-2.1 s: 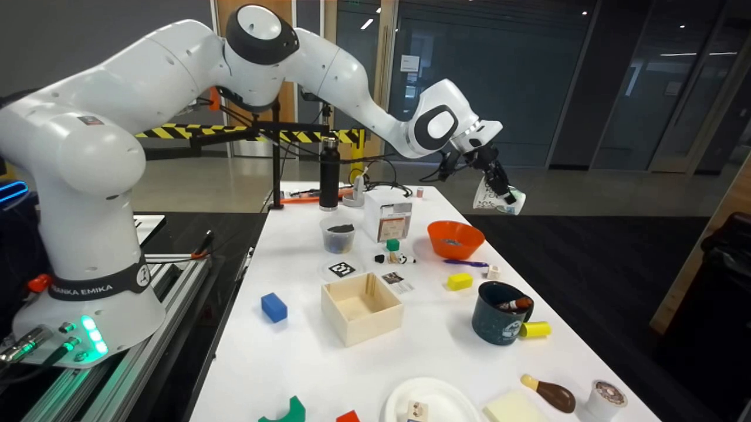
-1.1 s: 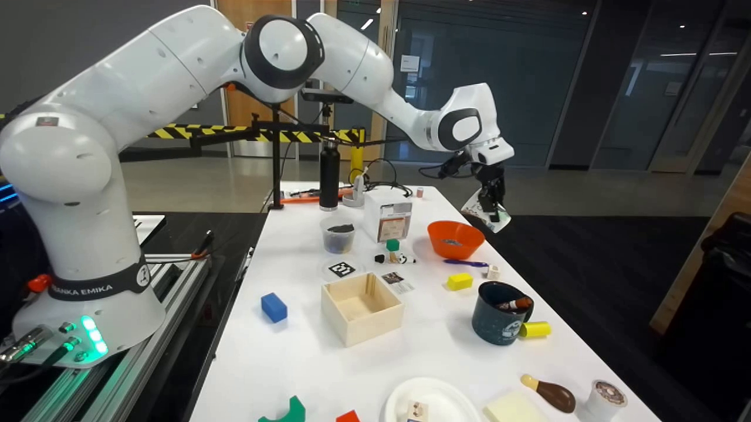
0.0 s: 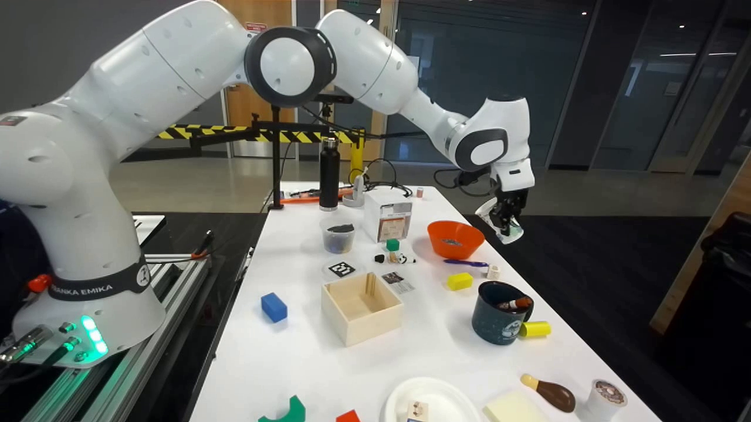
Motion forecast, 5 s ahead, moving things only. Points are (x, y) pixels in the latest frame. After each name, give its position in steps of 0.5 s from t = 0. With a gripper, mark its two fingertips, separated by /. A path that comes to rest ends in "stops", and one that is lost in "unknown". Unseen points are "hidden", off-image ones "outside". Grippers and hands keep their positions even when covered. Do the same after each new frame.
patterned white paper cup: (500, 220) (494, 228) (498, 228) (503, 228) (508, 227) (491, 235) (474, 241) (468, 240) (463, 241) (448, 246) (433, 252)
gripper: (507, 234)/(515, 226) (498, 243)/(509, 234) (500, 243)/(511, 234) (502, 244)/(513, 235) (508, 243)/(521, 236) (493, 255)/(507, 250) (469, 259)/(482, 254) (464, 258)/(477, 254) (459, 258)/(471, 254) (446, 265)/(458, 261) (431, 269)/(443, 264)

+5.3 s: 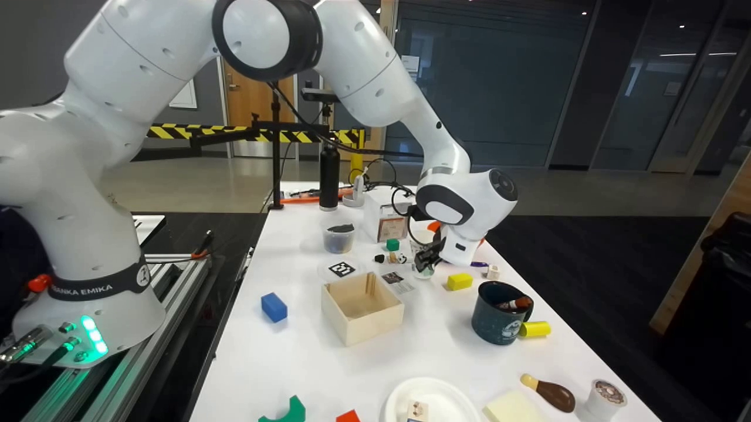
patterned white paper cup: (424, 256) (415, 252) stops
gripper: (419, 271)/(431, 267) (408, 270)/(420, 265) (407, 270)/(420, 267) (401, 271)/(414, 266) (393, 269)/(406, 264) (401, 270)/(413, 265) (405, 273)/(421, 267) (402, 283)/(429, 274) (402, 283)/(429, 274) (412, 282)/(440, 271) (440, 262)/(466, 247)

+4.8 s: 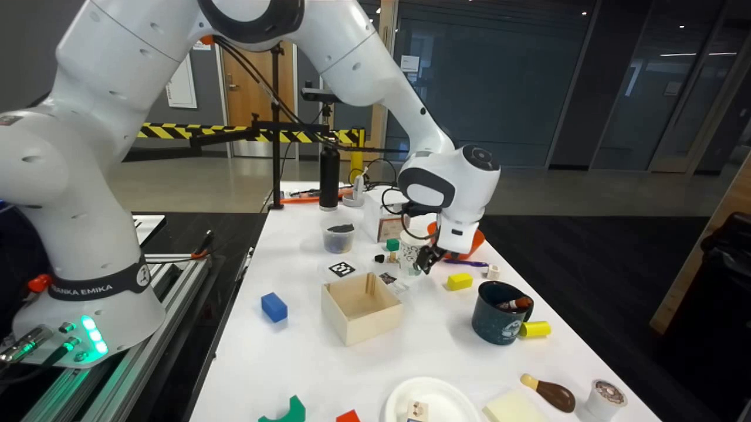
gripper: (426, 272)/(452, 260) (452, 253)/(474, 236) (408, 260)/(425, 247) (378, 272)/(385, 255) (374, 280)/(369, 259) (377, 275)/(370, 254) (390, 252)/(379, 237) (406, 244)/(400, 232) (427, 257)/(422, 243) (430, 269)/(415, 246) (428, 273)/(412, 246)

